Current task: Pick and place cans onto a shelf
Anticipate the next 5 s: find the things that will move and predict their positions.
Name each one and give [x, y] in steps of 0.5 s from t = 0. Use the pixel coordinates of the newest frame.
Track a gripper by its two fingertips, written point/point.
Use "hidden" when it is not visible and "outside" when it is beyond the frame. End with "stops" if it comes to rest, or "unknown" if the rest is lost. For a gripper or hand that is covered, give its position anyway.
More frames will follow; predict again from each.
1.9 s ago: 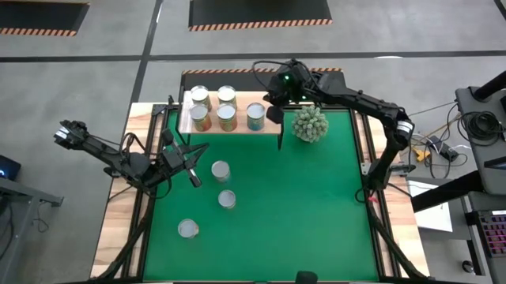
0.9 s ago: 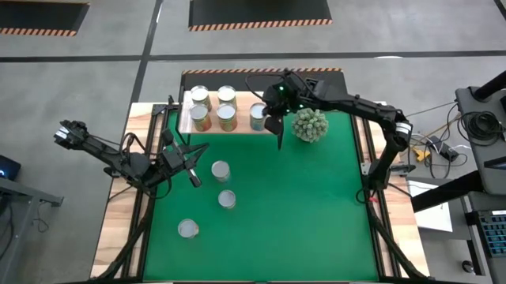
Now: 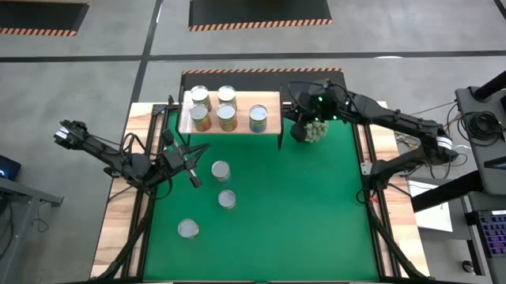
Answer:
silver-topped can: [221, 172] [221, 172] [221, 172] [221, 172] [221, 172] [221, 172] [221, 172] [221, 172] [221, 172] [226, 172] [235, 173]
robot's left gripper: [209, 144]/[209, 144] [208, 144]/[208, 144] [208, 144]/[209, 144] [209, 144]/[209, 144] [209, 144]/[209, 144] [209, 145]/[209, 145] [210, 145]/[210, 145] [210, 147]/[210, 147] [215, 176]/[215, 176] [211, 170]/[211, 170] [226, 173]/[226, 173]
robot's right gripper: [282, 115]/[282, 114] [280, 126]/[280, 126] [279, 126]/[279, 126] [273, 133]/[273, 133] [278, 140]/[278, 140] [284, 141]/[284, 140] [303, 143]/[303, 143] [311, 146]/[311, 146] [304, 142]/[304, 142] [292, 142]/[292, 141] [292, 143]/[292, 143]

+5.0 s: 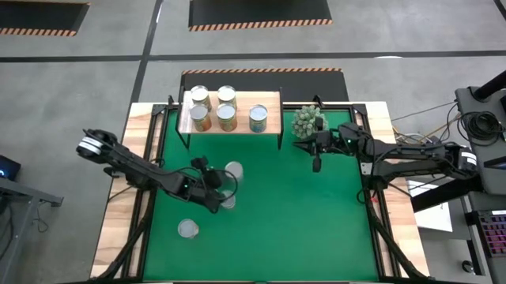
silver-topped can: [234, 173] [242, 174] [245, 175] [249, 177] [249, 177] [249, 177] [253, 176] [263, 159] [275, 114] [273, 88] [267, 90]
robot's left gripper: [224, 172]/[224, 172] [231, 174]/[231, 174] [234, 170]/[234, 170] [240, 176]/[240, 176] [241, 177]/[241, 177] [242, 178]/[242, 178] [242, 178]/[242, 178] [232, 171]/[232, 171] [222, 149]/[222, 149] stops
robot's right gripper: [292, 143]/[292, 142] [292, 147]/[292, 147] [286, 167]/[286, 167] [273, 171]/[272, 167] [262, 182]/[261, 167] [251, 186]/[249, 171] [251, 184]/[250, 172] [265, 174]/[263, 159] [272, 121]/[275, 103] [273, 89]/[277, 76] [265, 95]/[267, 84]

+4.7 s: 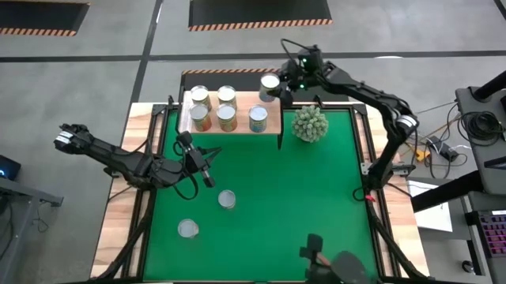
silver-topped can: [269, 88] [266, 92] [264, 96] [264, 97] [262, 98] [258, 99] stops
robot's right gripper: [268, 91]/[271, 79] [264, 99]/[266, 87] [265, 98]/[267, 85] [278, 94]/[281, 84] [271, 96]/[271, 96] [269, 97]/[269, 97] [265, 117]/[265, 117] [266, 110]/[266, 110] [250, 114]/[250, 114] [251, 114]/[251, 113] [253, 111]/[253, 111]

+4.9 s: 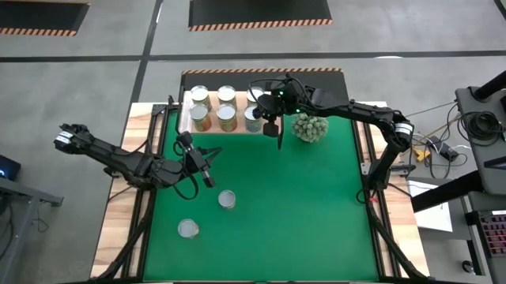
robot's left gripper: [221, 148]/[221, 148] [221, 148]/[221, 148] [221, 148]/[221, 148] [221, 139]/[221, 139] [202, 111]/[202, 111] [203, 111]/[203, 111] [199, 112]/[199, 112] [198, 111]/[198, 111] [199, 89]/[199, 89] [200, 94]/[200, 94] [199, 95]/[199, 95]
robot's right gripper: [253, 111]/[253, 111] [255, 103]/[255, 103] [274, 89]/[274, 89] [276, 113]/[276, 113] [288, 138]/[288, 138] [293, 140]/[293, 140] stops

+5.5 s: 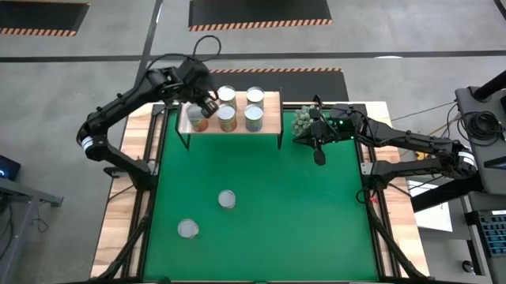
robot's left gripper: [208, 94]/[208, 94] [226, 107]/[226, 107] [226, 112]/[226, 112] [224, 112]/[224, 112] [227, 100]/[227, 100] [228, 90]/[228, 90] [224, 93]/[224, 93] [222, 92]/[222, 92] [228, 110]/[228, 110] [222, 112]/[222, 112] [219, 114]/[219, 114]

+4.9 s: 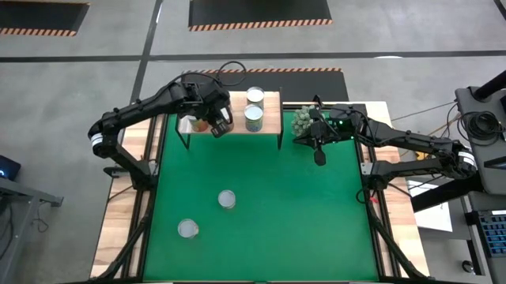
robot's left gripper: [220, 114]/[220, 114] [216, 112]/[216, 112] [216, 110]/[216, 110] [222, 124]/[222, 124] [231, 180]/[231, 180] [216, 172]/[216, 172] stops
robot's right gripper: [292, 141]/[292, 141] [292, 141]/[292, 141] [292, 141]/[292, 141] [292, 141]/[292, 141] [290, 127]/[290, 127] [272, 115]/[272, 115] [254, 106]/[254, 106] [248, 109]/[248, 109] [252, 110]/[252, 110] [251, 112]/[251, 112] [247, 112]/[247, 112]

